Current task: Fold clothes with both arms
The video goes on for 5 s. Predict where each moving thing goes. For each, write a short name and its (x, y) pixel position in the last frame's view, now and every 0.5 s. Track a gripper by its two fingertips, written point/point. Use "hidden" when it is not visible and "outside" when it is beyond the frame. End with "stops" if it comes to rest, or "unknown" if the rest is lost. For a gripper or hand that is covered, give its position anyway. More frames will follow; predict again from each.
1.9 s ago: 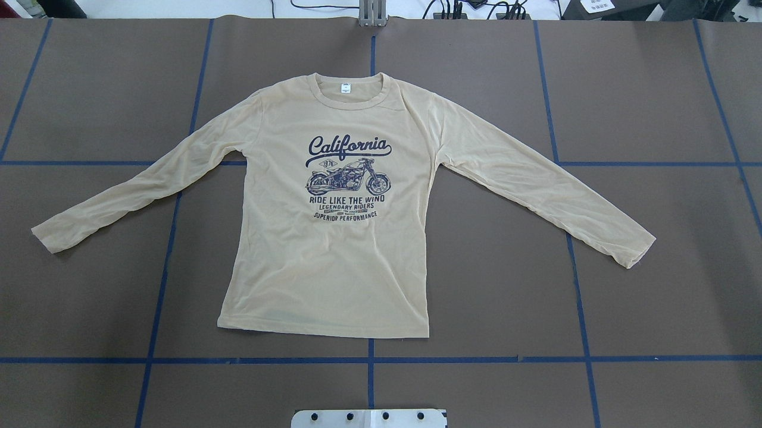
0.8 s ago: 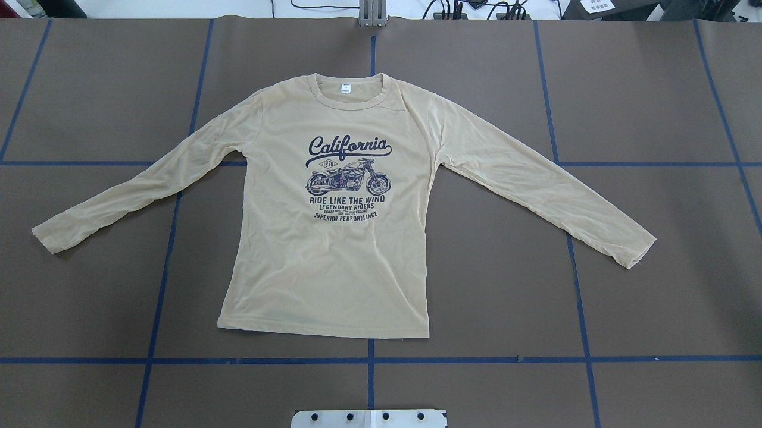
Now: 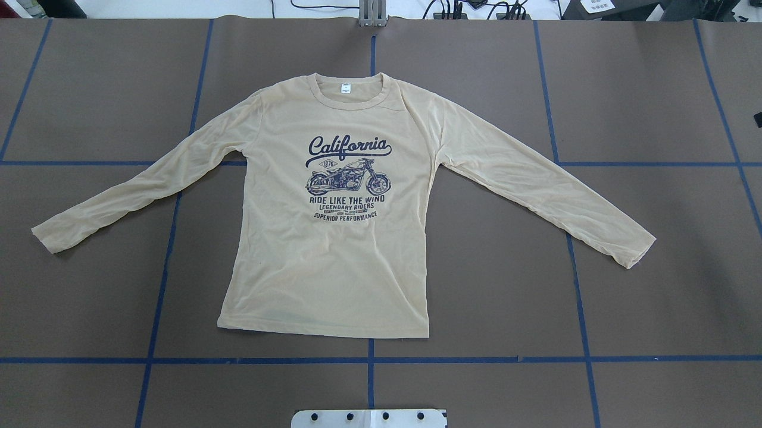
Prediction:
cream long-sleeve shirt: (344, 200) (344, 200) (344, 200) (344, 200) (344, 200) (344, 200) (344, 200) (344, 200) (342, 197) (332, 195) (323, 196)
robot's right gripper: (760, 121)/outside (660, 167)/(702, 163) (638, 215)/(680, 210) (638, 228)/(669, 223) (641, 233)/(664, 230) (639, 239)/(658, 236) (642, 240)/(652, 238) (640, 232)/(641, 232) (610, 183)/(611, 183) (534, 122)/(535, 122) (455, 71)/(456, 71)

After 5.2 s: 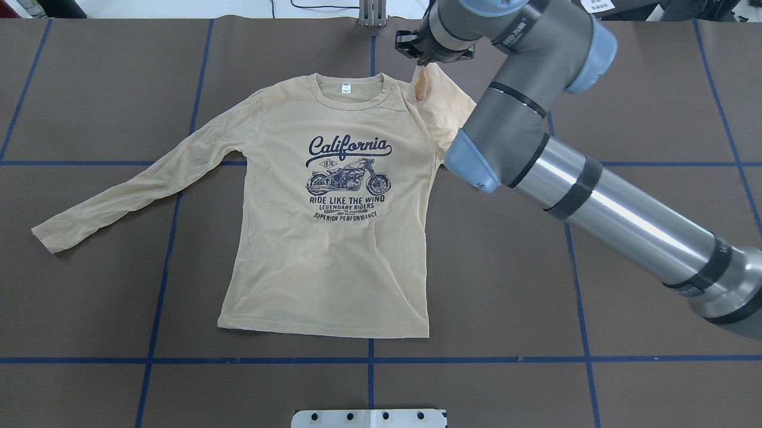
robot's left gripper: outside outside outside outside outside outside outside outside/(3, 136) outside/(2, 179) outside/(20, 206) (10, 209)/(42, 223)
robot's right gripper: (417, 62)/(418, 62) (319, 75)/(320, 76) (254, 91)/(256, 91) (240, 103)/(242, 104) (217, 93)/(239, 98) (211, 77)/(262, 90) (308, 82)/(358, 88) (491, 102)/(542, 97) (602, 123)/(651, 111) (623, 129)/(670, 117) (623, 129)/(671, 117)

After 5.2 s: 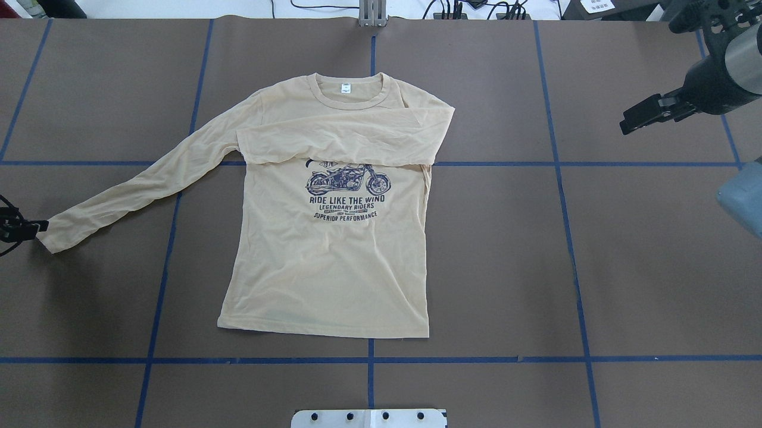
cream long-sleeve shirt: (314, 200) (314, 200) (314, 200) (314, 200) (314, 200) (319, 200) (326, 199) (331, 199) (334, 200) stops
robot's left gripper: (17, 213)/(46, 226) (26, 219)/(51, 230) (32, 224)/(53, 234) (41, 227)/(50, 232) (52, 228)/(52, 228) (81, 185)/(81, 185) (157, 116)/(158, 116) (220, 71)/(221, 71) (310, 60)/(311, 61) (382, 85)/(383, 85) (403, 91)/(404, 91)

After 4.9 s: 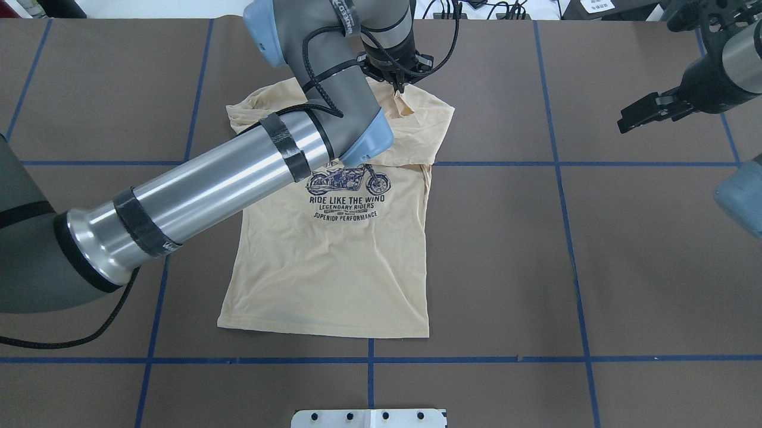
robot's left gripper: (400, 88)/(401, 89) (421, 102)/(422, 102) (426, 101)/(446, 100) (375, 103)/(419, 106) (271, 145)/(314, 156) (206, 188)/(249, 200) (175, 251)/(215, 263) (197, 302)/(237, 308) (224, 314)/(251, 318) (225, 315)/(247, 318) (221, 316)/(239, 318)
robot's right gripper: (621, 128)/(669, 117) (620, 128)/(668, 116) (618, 127)/(666, 115) (587, 126)/(636, 120) (502, 169)/(553, 170) (448, 246)/(499, 248) (440, 288)/(490, 288) stops

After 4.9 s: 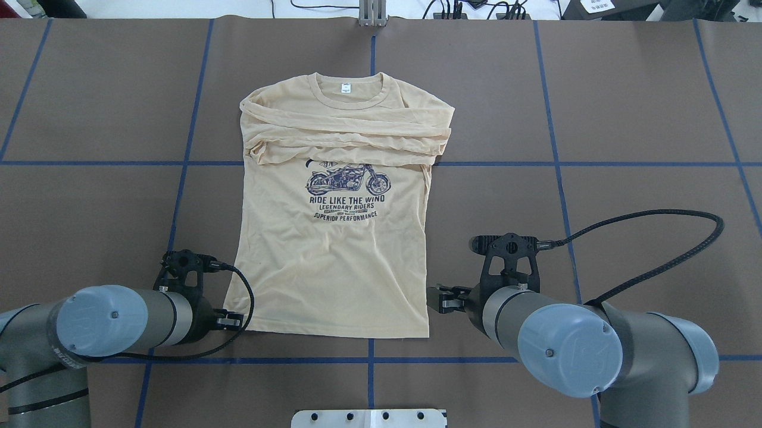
robot's right gripper: (439, 291)/(489, 291) (439, 291)/(489, 291) (439, 291)/(489, 291) (434, 301)/(484, 301) (422, 321)/(466, 322) (420, 321)/(448, 322) (416, 320)/(440, 321) (416, 320)/(439, 321) (416, 321)/(436, 321) (413, 321)/(432, 321) (414, 321)/(430, 322)

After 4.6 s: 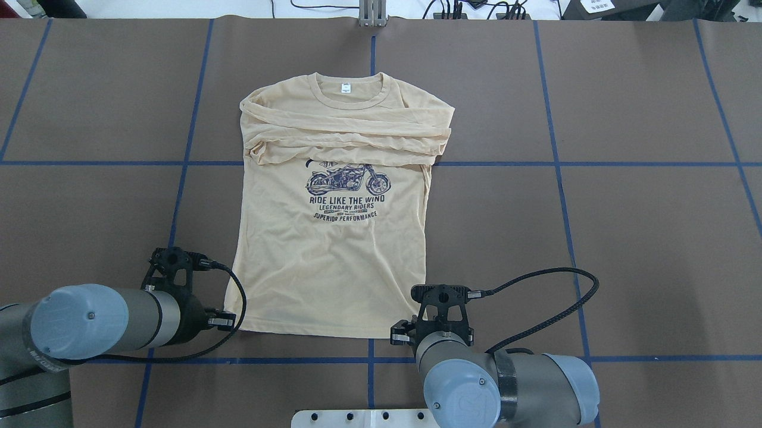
cream long-sleeve shirt: (337, 203) (337, 203) (337, 203) (337, 203) (337, 203) (337, 203) (337, 203) (339, 208) (348, 237) (363, 284) (368, 276)
robot's left gripper: (226, 316)/(227, 316) (227, 316)/(228, 316) (227, 315)/(228, 316) (228, 315)/(229, 316) (227, 315)/(228, 316) (228, 315)/(229, 315) (229, 314)/(231, 315) (231, 314)/(232, 314) (223, 328)/(224, 328) (231, 371)/(232, 372) (235, 358)/(236, 359)
robot's right gripper: (414, 321)/(433, 321) (415, 322)/(428, 322) (417, 322)/(427, 322) (417, 322)/(428, 322) (418, 323)/(427, 323) (422, 322)/(424, 322) (421, 315)/(422, 315) (432, 297)/(433, 297) (472, 329)/(473, 329) (500, 396)/(501, 395) (492, 361)/(493, 361)

